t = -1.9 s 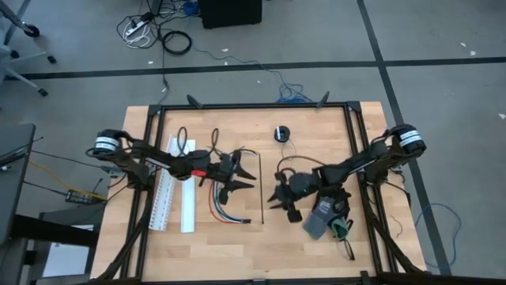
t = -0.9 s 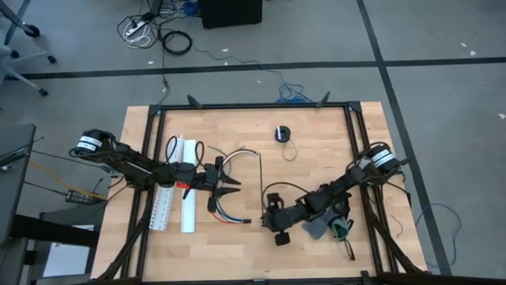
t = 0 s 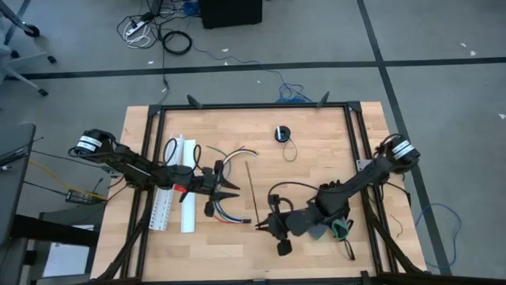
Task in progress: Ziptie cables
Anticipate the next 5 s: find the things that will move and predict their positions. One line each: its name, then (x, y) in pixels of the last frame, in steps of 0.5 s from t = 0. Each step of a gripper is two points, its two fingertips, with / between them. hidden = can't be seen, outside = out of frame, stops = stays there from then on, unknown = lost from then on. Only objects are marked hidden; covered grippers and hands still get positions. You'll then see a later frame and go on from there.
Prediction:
black zip tie: (253, 194) (259, 185) (259, 185) (259, 185) (259, 185) (248, 186) (264, 163) (258, 165) (245, 175) stops
robot's left gripper: (240, 192)/(239, 197) (240, 184)/(239, 187) (240, 187)/(239, 192) (241, 188)/(240, 193) (241, 188)/(240, 193) (241, 188)/(240, 193) (241, 189)/(240, 194) (243, 195)/(242, 200) (251, 190)/(250, 196) (250, 189)/(249, 195) (250, 183)/(249, 189)
robot's right gripper: (256, 227)/(256, 227) (260, 218)/(260, 218) (261, 205)/(261, 203) (259, 205)/(263, 200) (260, 212)/(265, 206) (265, 212)/(265, 212) (279, 191)/(279, 191) (285, 179)/(285, 179) (264, 202)/(264, 202) (266, 206)/(266, 206) (266, 208)/(266, 208)

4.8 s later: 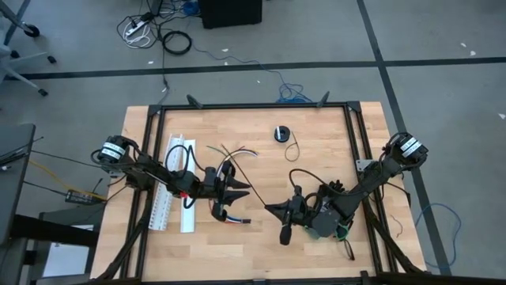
robot's left gripper: (250, 187)/(249, 192) (250, 181)/(250, 186) (250, 184)/(250, 189) (243, 172)/(243, 178) (229, 164)/(229, 169) (227, 159)/(227, 165) (224, 157)/(224, 163) stops

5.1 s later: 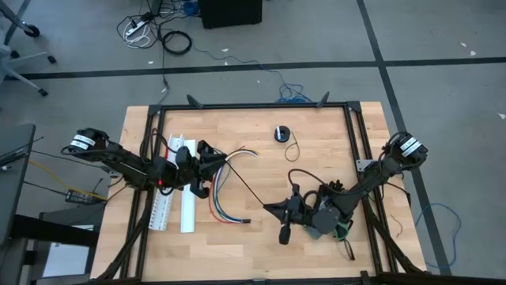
black zip tie: (238, 174) (236, 172) (236, 171) (236, 172) (236, 172) (239, 174) (244, 185) (243, 194) (242, 201) (250, 200) (258, 199)
robot's left gripper: (226, 156)/(226, 161) (226, 157)/(226, 162) (226, 157)/(225, 162) (224, 155)/(224, 160) (224, 156)/(224, 157) (224, 158)/(224, 158) (231, 164)/(231, 164) (236, 177)/(236, 177) (240, 170)/(240, 170) (253, 173)/(253, 173) (264, 173)/(264, 173)
robot's right gripper: (264, 206)/(264, 206) (262, 203)/(262, 203) (262, 203)/(262, 203) (261, 204)/(261, 204) (261, 204)/(261, 204) (261, 204)/(261, 203) (254, 209)/(255, 196) (248, 200)/(250, 188) (251, 206)/(250, 200) (257, 213)/(255, 210) (259, 222)/(257, 221)

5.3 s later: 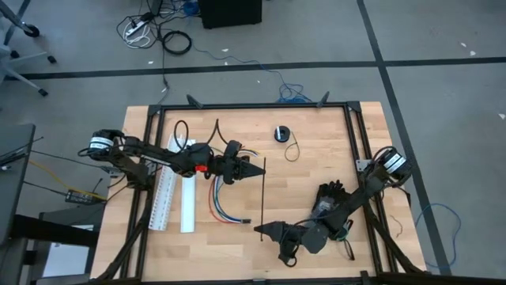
black zip tie: (263, 199) (263, 197) (263, 196) (263, 195) (263, 195) (263, 206) (258, 217) (253, 224) stops
robot's left gripper: (265, 172)/(265, 172) (265, 164)/(265, 164) (265, 164)/(265, 164) (265, 165)/(265, 165) (265, 165)/(265, 165) (262, 186)/(262, 186) (256, 209)/(256, 209) (251, 212)/(251, 212) (248, 216)/(248, 216) stops
robot's right gripper: (256, 230)/(254, 229) (258, 233)/(257, 231) (258, 232)/(257, 231) (258, 231)/(257, 229) (257, 227)/(257, 225) (256, 225)/(256, 225) (256, 235)/(256, 235) (252, 239)/(252, 239) (250, 239)/(250, 238) (252, 241)/(252, 241) (252, 242)/(252, 242)

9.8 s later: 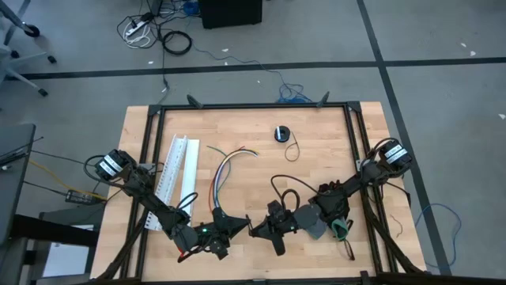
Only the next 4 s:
robot's right gripper: (249, 233)/(249, 233) (250, 235)/(250, 235) (250, 235)/(250, 235) (250, 234)/(250, 234) (249, 233)/(249, 233) (250, 236)/(250, 236) (250, 239)/(250, 234) (261, 240)/(258, 227) (258, 223)/(256, 210)

